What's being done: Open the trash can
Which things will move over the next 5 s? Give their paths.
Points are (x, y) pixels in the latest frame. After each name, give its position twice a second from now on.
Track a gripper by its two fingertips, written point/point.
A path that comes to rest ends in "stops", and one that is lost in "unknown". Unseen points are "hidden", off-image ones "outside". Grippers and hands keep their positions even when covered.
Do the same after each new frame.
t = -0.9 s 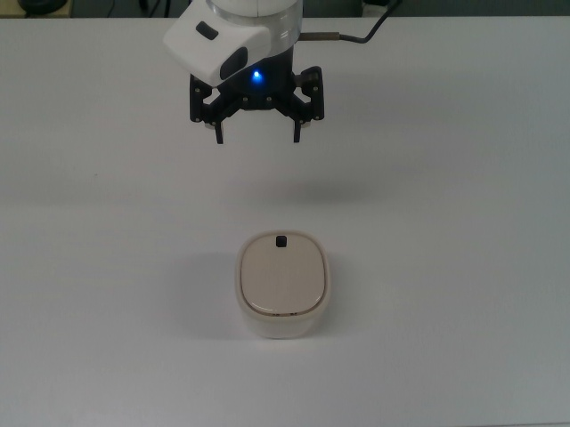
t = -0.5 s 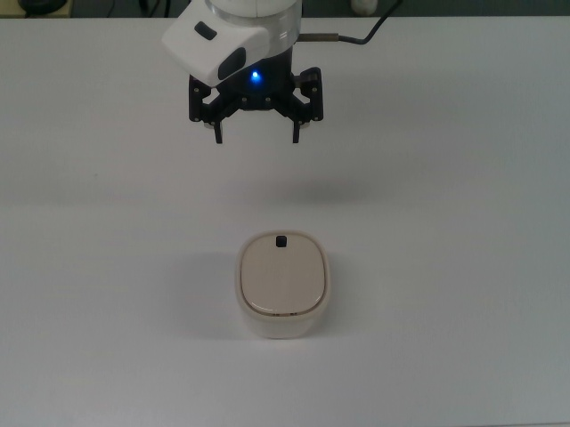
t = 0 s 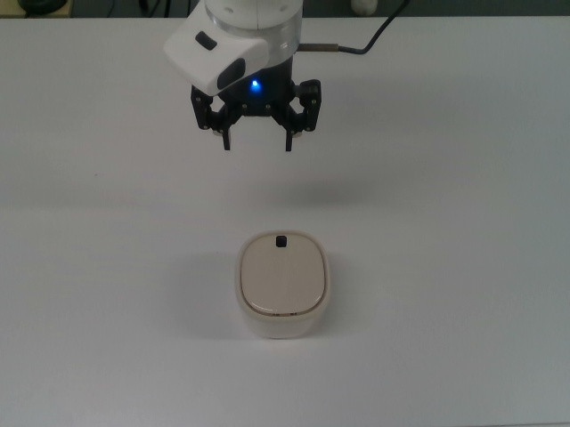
gripper: (229, 144)/(286, 145) (268, 185)/(286, 186) (290, 226)/(290, 226) (288, 236)/(289, 236) (284, 243)/(285, 243) (283, 245)/(284, 245) (252, 194)/(263, 196) (223, 137)/(270, 144) (185, 126)/(252, 135) stops

